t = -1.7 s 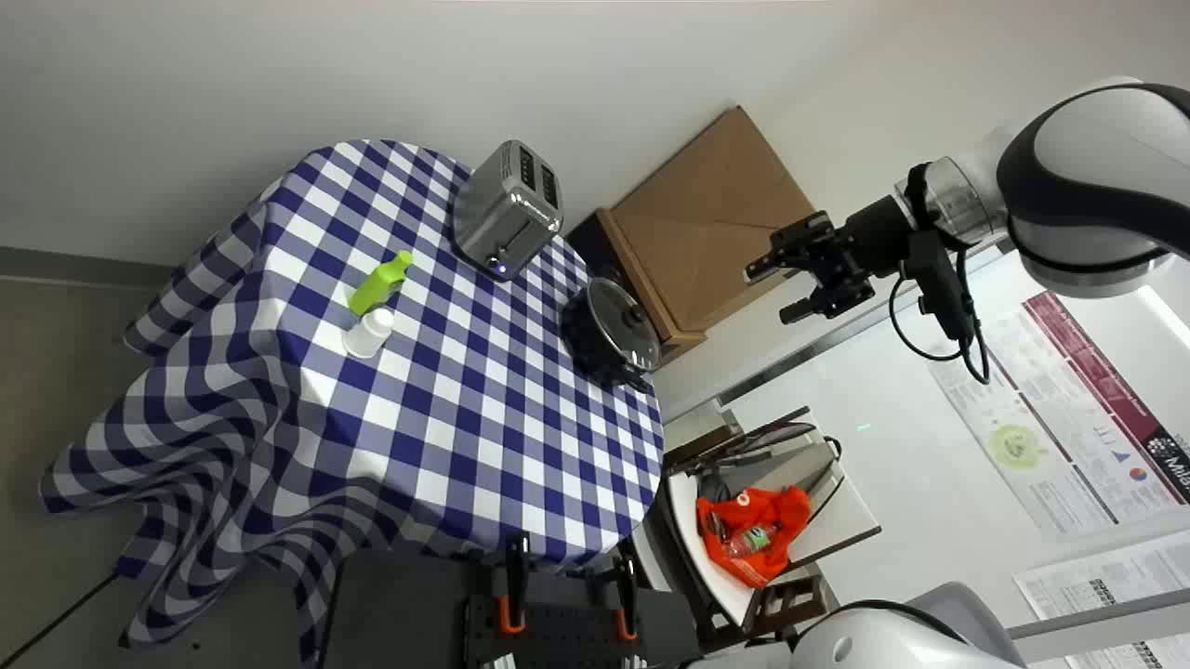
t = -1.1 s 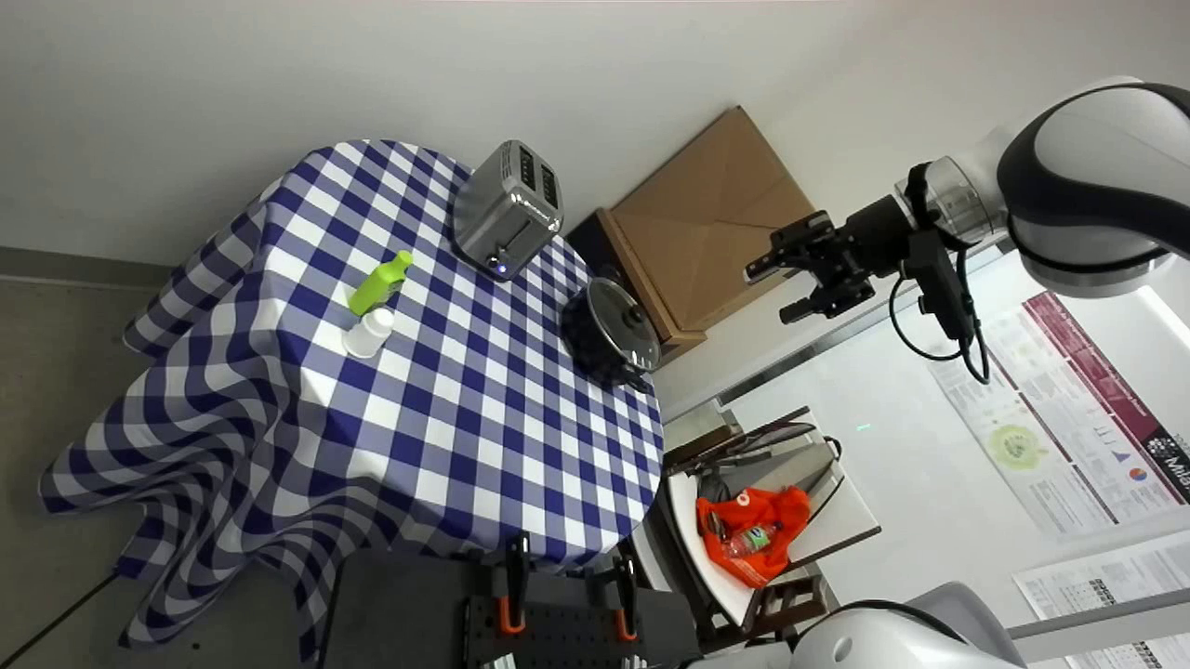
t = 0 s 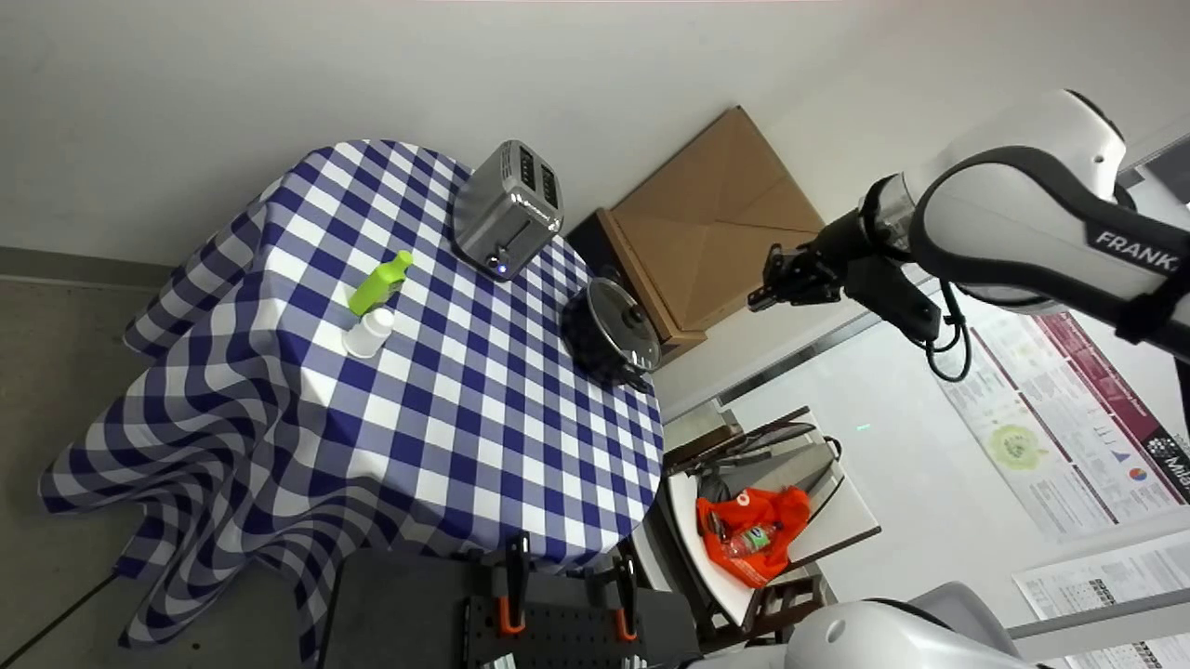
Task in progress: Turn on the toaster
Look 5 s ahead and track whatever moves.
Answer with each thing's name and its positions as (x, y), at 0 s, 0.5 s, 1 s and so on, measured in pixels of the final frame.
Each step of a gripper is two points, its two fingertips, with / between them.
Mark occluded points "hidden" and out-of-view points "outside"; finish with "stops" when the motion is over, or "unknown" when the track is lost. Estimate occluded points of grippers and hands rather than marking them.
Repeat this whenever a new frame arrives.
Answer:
gripper: (752, 304)/(752, 303) (712, 282)/(711, 282) (650, 273)/(650, 273) (604, 279)/(603, 279) (575, 274)/(575, 274) (539, 274)/(539, 274) (518, 282)/(517, 282) (510, 287)/(510, 287) (508, 281)/(507, 281) (505, 279)/(504, 279) (499, 276)/(499, 276)

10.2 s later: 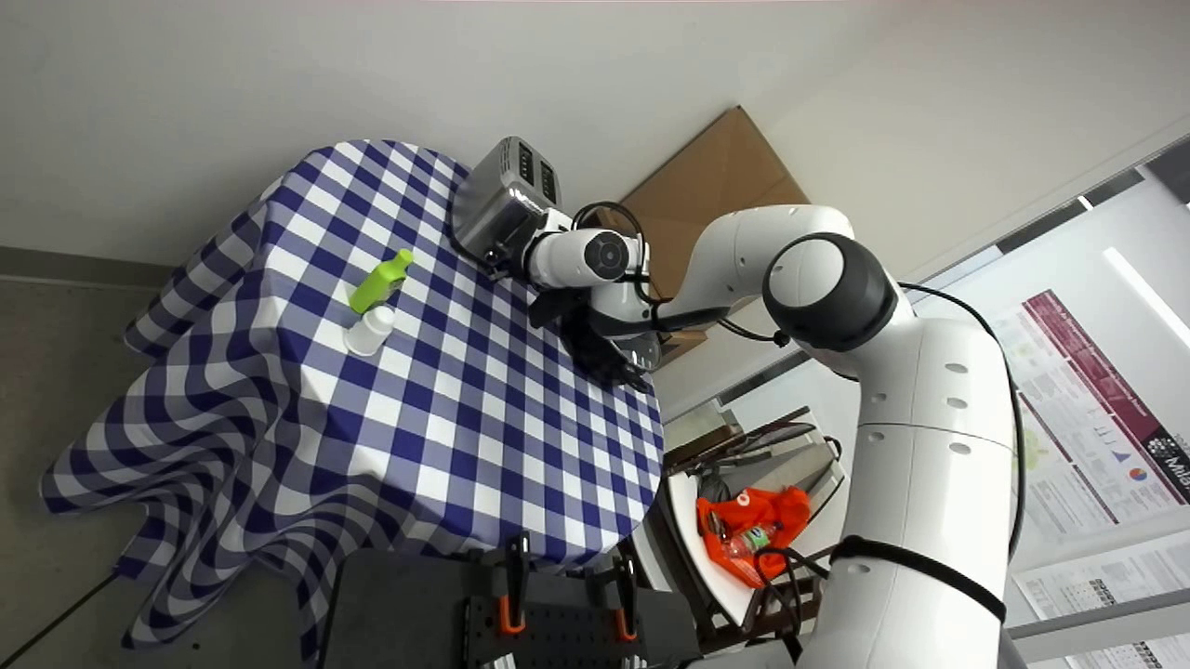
gripper: (495, 268)/(494, 268) (493, 272)/(493, 272) (495, 269)/(495, 269) (497, 266)/(496, 266) (498, 268)/(498, 268) (499, 268)/(499, 268) (502, 266)/(501, 266) (498, 265)/(497, 266) (513, 296)/(513, 296) (557, 277)/(556, 276) (603, 272)/(602, 272)

